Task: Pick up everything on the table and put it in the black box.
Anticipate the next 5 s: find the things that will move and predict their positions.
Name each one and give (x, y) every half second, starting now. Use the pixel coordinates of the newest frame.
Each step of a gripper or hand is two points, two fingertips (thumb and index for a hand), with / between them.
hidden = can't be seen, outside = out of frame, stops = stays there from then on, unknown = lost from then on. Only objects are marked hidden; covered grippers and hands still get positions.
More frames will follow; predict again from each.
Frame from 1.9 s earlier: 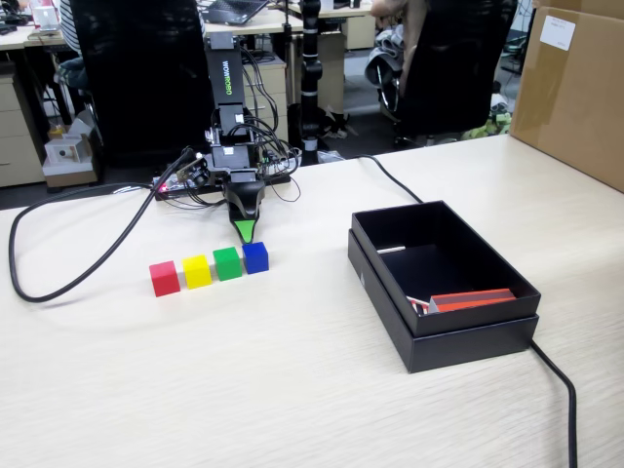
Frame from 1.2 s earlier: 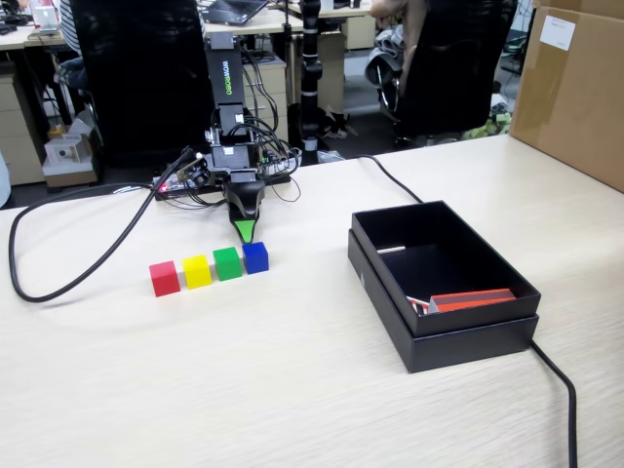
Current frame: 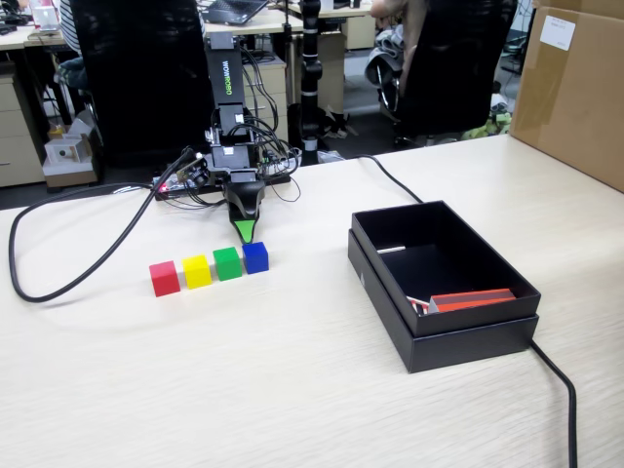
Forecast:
red cube: (165, 279) (165, 279) (165, 279) (165, 279) (165, 279) (165, 279) (165, 279) (165, 279) (164, 279) (172, 261) (314, 226)
robot gripper: (247, 245)/(247, 240) (247, 245)/(247, 240) (247, 245)/(247, 240) (247, 245)/(247, 240) (233, 234)/(233, 232) (210, 217)/(210, 219) (192, 226)/(191, 235) (177, 253)/(175, 271) (166, 275)/(163, 299) (173, 258)/(172, 279) (307, 231)/(327, 237)

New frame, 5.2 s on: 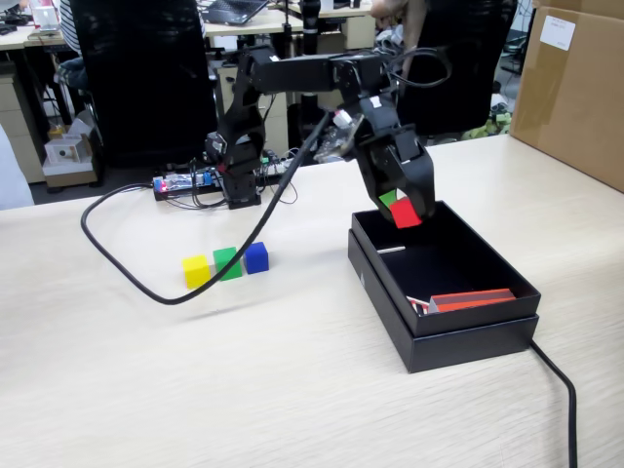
red cube: (406, 212) (415, 260) (418, 271) stops
yellow cube: (197, 272) (197, 272) (197, 272) (197, 272) (197, 272) (197, 272) (185, 266) (345, 194) (392, 222) (417, 238) (427, 246)
robot gripper: (393, 220)/(426, 217) (398, 258)/(432, 256) (378, 214)/(428, 200) (224, 211)/(249, 217) (188, 248)/(206, 262) (195, 271)/(206, 289) (185, 265)/(187, 282) (337, 204)/(364, 205) (382, 226)/(408, 233) (358, 228)/(384, 236) (288, 217)/(313, 224)

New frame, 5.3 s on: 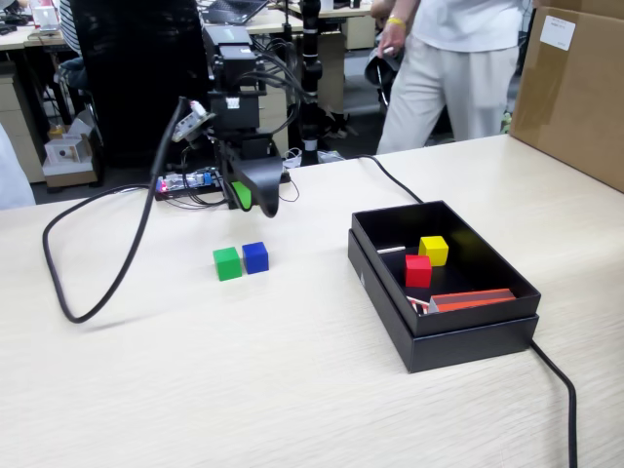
green cube: (227, 263) (227, 263) (227, 263) (305, 232) (383, 200) (410, 243) (411, 252) stops
blue cube: (255, 257) (255, 257) (255, 257) (255, 257) (255, 257) (255, 257) (255, 257) (255, 257) (255, 257) (255, 257) (268, 230)
robot gripper: (247, 211)/(271, 216) (215, 232)/(231, 251) (223, 264)/(229, 281) (296, 236)/(311, 245) (369, 209)/(393, 209) (397, 243)/(424, 251) (369, 235)/(399, 240) (265, 210)/(282, 216) (247, 251)/(255, 266) (252, 257)/(259, 271) (262, 231)/(273, 239)
passer-by's hand: (393, 53)/(379, 56) (149, 28)/(142, 31) (157, 83)/(153, 95) outside outside outside outside outside outside outside outside

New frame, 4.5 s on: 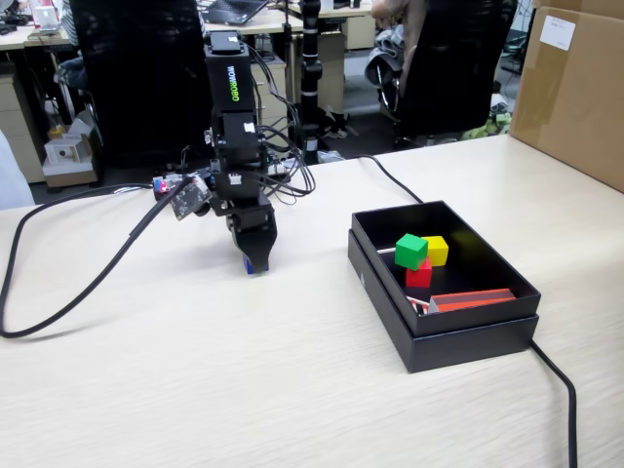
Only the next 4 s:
blue cube: (255, 257) (268, 230) (324, 232) (381, 234) (437, 236) stops
robot gripper: (252, 257)/(259, 271) (262, 231)/(273, 239) (291, 199)/(311, 188) (320, 166)/(350, 138) (349, 134)/(388, 88) (307, 177)/(330, 149) (264, 220)/(271, 210) (256, 234)/(260, 228) (257, 241)/(260, 235)

